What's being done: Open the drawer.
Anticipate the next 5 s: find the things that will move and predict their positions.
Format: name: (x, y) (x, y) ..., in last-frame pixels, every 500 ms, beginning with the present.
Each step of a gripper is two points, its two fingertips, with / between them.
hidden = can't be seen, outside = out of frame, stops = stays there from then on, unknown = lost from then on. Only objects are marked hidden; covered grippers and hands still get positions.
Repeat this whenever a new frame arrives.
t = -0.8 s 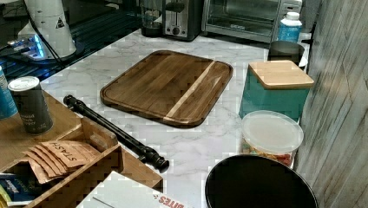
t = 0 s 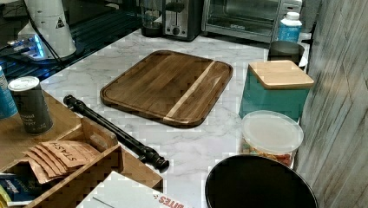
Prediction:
black robot gripper: outside outside (168, 39)/(204, 32) (148, 60)/(186, 52) (128, 80)/(168, 72) (108, 101)/(150, 91) (105, 116)/(146, 107) (107, 129)/(146, 119) (110, 133)/(149, 125) (113, 138)/(152, 130) (113, 138)/(154, 134)

